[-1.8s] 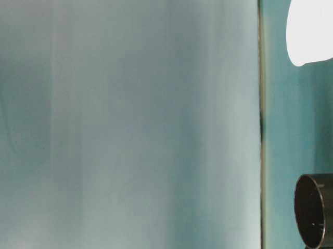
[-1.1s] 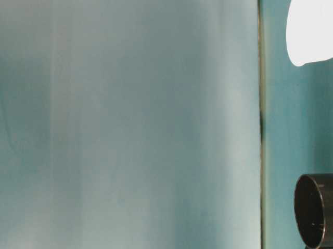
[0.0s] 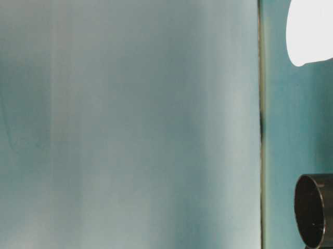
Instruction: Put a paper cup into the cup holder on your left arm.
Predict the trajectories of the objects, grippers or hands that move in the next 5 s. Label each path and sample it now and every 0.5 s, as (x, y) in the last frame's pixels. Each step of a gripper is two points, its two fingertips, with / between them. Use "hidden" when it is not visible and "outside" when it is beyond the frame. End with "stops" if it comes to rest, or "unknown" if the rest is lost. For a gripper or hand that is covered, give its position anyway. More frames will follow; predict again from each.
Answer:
black mug-shaped cup holder: (319, 212) (319, 212) (319, 212) (319, 212) (319, 212) (319, 212) (319, 212) (319, 211) (316, 202) (303, 151) (302, 130)
left gripper: outside outside outside outside outside outside outside outside outside (283, 187)/(291, 190) (283, 164)/(291, 167)

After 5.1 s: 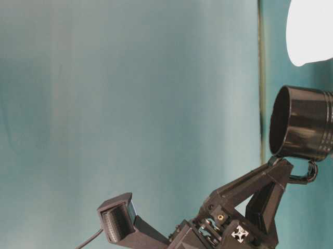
black mug-shaped cup holder: (302, 126) (301, 117) (310, 110) (317, 106) (320, 108) (319, 109) (318, 110) stops
left gripper: (283, 160)/(291, 163) (280, 149)/(288, 153) (292, 143)/(300, 147) (307, 143)/(315, 146) (318, 148)/(328, 151) (316, 149)/(326, 151) (315, 149)/(324, 151) (305, 152)/(326, 154) (295, 154)/(325, 158) (279, 170)/(304, 175) (258, 197)/(281, 207)

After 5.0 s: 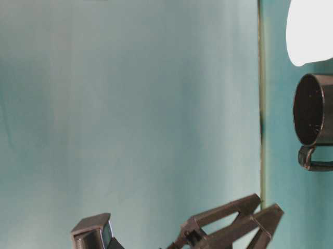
white paper cup: (316, 29) (316, 29) (316, 29) (316, 29) (316, 29) (316, 29) (316, 32) (316, 32) (300, 17) (233, 54) (235, 87)
left gripper: (258, 197)/(280, 207) (261, 200)/(283, 212) (261, 200)/(283, 212) (261, 200)/(283, 212) (261, 200)/(283, 212) (261, 200)/(283, 211) (261, 200)/(284, 211) (264, 200)/(286, 211) (262, 198)/(284, 209) (260, 197)/(282, 207) (260, 197)/(282, 206)
right gripper: outside (254, 15)/(245, 18) (280, 20)/(265, 25) (307, 25)/(286, 29) (316, 23)/(299, 26) (316, 22)/(310, 24) (316, 32)/(312, 33) (317, 34)/(314, 35) (294, 19)/(291, 20) (203, 55)/(201, 56) (206, 84)/(203, 85)

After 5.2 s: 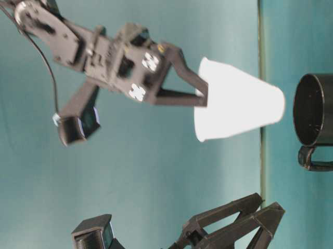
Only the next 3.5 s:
white paper cup: (236, 101) (255, 103) (274, 105) (293, 107) (296, 109) (299, 110) stops
left gripper: (260, 197)/(281, 206) (262, 197)/(283, 206) (263, 197)/(285, 206) (265, 197)/(286, 206) (266, 195)/(287, 204) stops
right gripper: (208, 96)/(205, 96) (232, 99)/(229, 100) (257, 103)/(254, 103) (282, 106)/(278, 106) (286, 111)/(276, 110) (288, 116)/(273, 112) (286, 117)/(270, 112) (274, 119)/(259, 110)

